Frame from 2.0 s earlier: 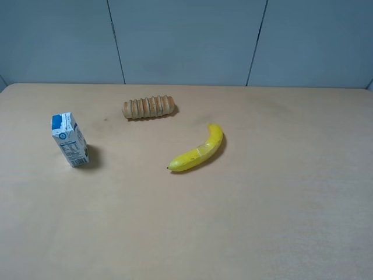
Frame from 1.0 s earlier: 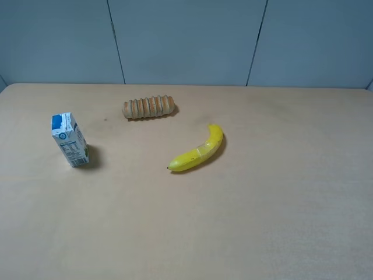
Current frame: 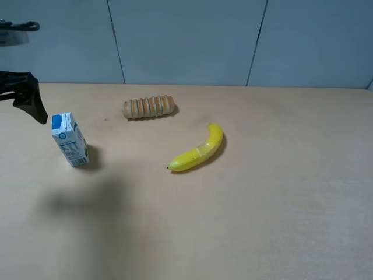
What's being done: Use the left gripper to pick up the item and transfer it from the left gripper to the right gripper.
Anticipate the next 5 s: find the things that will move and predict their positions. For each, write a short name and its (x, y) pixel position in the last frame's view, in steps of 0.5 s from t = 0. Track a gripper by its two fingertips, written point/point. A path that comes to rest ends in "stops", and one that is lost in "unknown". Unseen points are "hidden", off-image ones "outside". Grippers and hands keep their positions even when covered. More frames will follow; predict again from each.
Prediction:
blue and white milk carton: (71, 140) (71, 140) (71, 140) (71, 140) (74, 141) (54, 133) (26, 128) (51, 114) (96, 105) (148, 121) (195, 118)
left gripper: (0, 139)/(45, 124) (23, 143)/(73, 130) (44, 148)/(93, 134) (57, 144)/(87, 134) (62, 141)/(82, 135) (38, 132)/(63, 128) (7, 125)/(33, 125) (38, 109)/(58, 112) (91, 99)/(101, 106) (143, 116)/(152, 125) (188, 112)/(194, 124)

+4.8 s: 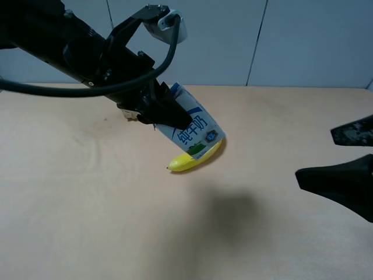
blue and white milk carton: (190, 121) (206, 112) (214, 109) (215, 113) (215, 119) (215, 122) (215, 124) (215, 124) (215, 124) (215, 124) (240, 117)
left gripper: (183, 116)/(189, 125) (200, 103)/(205, 120) (207, 98)/(212, 117) (208, 98)/(212, 119) (210, 83)/(216, 125) (175, 50)/(188, 98) (68, 59)/(88, 103) outside outside outside outside
right gripper: (297, 178)/(332, 136) (239, 149)/(267, 106) (206, 144)/(231, 98) (203, 140)/(220, 109) (206, 139)/(218, 116) (208, 142)/(219, 119) (208, 143)/(219, 120) (208, 143)/(219, 120) (208, 143)/(219, 120) (208, 143)/(219, 120) (228, 132)/(240, 116)

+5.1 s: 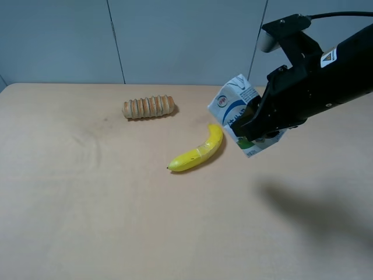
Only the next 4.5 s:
blue and white milk carton: (247, 116) (264, 128) (281, 141) (276, 148) stops
right gripper: (233, 129)/(245, 115) (245, 136)/(260, 124) (257, 143)/(275, 133) (265, 149)/(302, 136) (294, 126)/(343, 114) (321, 129)/(372, 116) outside outside outside outside

